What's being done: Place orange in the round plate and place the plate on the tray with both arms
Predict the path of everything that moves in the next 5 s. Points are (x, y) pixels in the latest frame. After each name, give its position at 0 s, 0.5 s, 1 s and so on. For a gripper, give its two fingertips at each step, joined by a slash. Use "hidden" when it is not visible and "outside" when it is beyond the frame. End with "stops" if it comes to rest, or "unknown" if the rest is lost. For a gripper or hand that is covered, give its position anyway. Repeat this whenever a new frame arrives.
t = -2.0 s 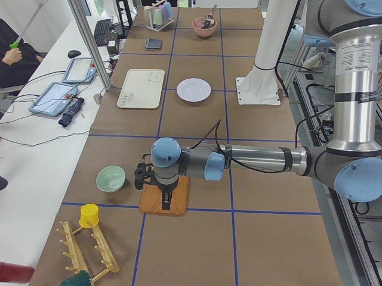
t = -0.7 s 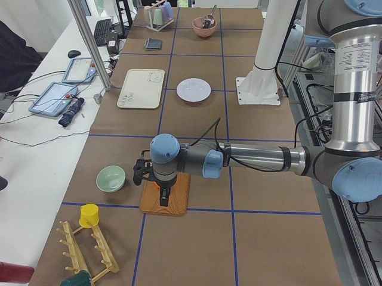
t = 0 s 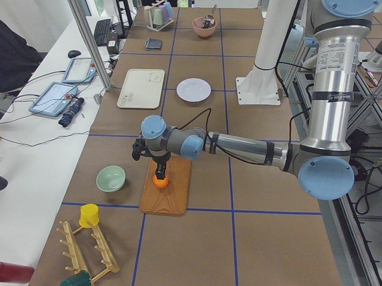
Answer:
orange: (161, 181) (161, 181) (161, 181) (161, 174) (161, 167) (163, 139) (170, 102) (182, 95) (192, 89) stops
robot's left gripper: (163, 177)/(166, 159) (158, 185)/(162, 167) (157, 184)/(161, 167) (159, 187)/(163, 171) (160, 185)/(164, 172) (159, 148)/(160, 136) (177, 98)/(175, 89) (192, 91)/(189, 83) (194, 94)/(192, 87) stops
robot's right gripper: (195, 4)/outside (195, 4)/outside (195, 4)/outside (195, 4)/outside (194, 5)/outside (193, 5)/outside (194, 6)/(193, 1) (186, 11)/(186, 7) (176, 22)/(178, 20) (175, 28)/(178, 27) (178, 36)/(180, 35)

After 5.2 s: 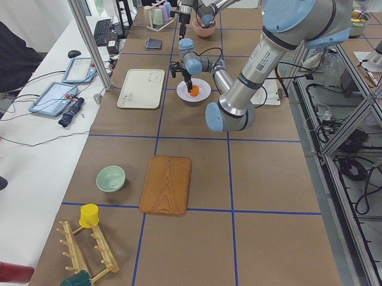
orange: (193, 91) (193, 91) (193, 91) hidden hidden hidden hidden (193, 91) (193, 92) (192, 93) (180, 88)
round white plate: (193, 90) (193, 90) (193, 90) (193, 90) (193, 90) (193, 90) (193, 90) (193, 90) (192, 91) (192, 92) (181, 87)
robot's left gripper: (189, 93)/(187, 83) (172, 93)/(171, 82) (148, 104)/(149, 92) (136, 112)/(139, 100) (133, 116)/(136, 104) (132, 118)/(134, 105) (133, 134)/(136, 119) (137, 149)/(140, 134) (138, 156)/(141, 140) (138, 161)/(142, 145) (138, 162)/(142, 146)
robot's right gripper: (181, 42)/(183, 41) (185, 55)/(187, 54) (183, 65)/(186, 66) (186, 71)/(189, 73) (189, 75)/(193, 77) (193, 78)/(196, 80) (194, 80)/(197, 82) (194, 82)/(197, 84) (193, 83)/(197, 85) (193, 85)/(194, 86) (191, 83)/(192, 84)

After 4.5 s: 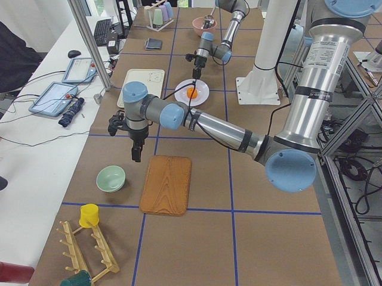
orange: (192, 93) (179, 87) (166, 82) (152, 77) (140, 80) (140, 84) stops
round white plate: (192, 92) (180, 86) (169, 80) (157, 75) (145, 78) (145, 82) stops
robot's left gripper: (138, 161)/(142, 145) (138, 162)/(142, 146) (137, 164)/(141, 147) (140, 177)/(148, 160) (146, 182)/(153, 165) (145, 182)/(153, 165) (144, 181)/(152, 163) (144, 180)/(152, 163) (148, 182)/(156, 164) (155, 191)/(161, 173) (169, 209)/(172, 188)
robot's right gripper: (193, 85)/(194, 86) (191, 83)/(192, 83) (182, 77)/(182, 78) (161, 68)/(162, 69) (151, 71)/(151, 72) (152, 76)/(153, 76) (153, 72)/(158, 71) (163, 50)/(167, 44) (180, 20)/(180, 13) (191, 4)/outside (191, 2)/outside

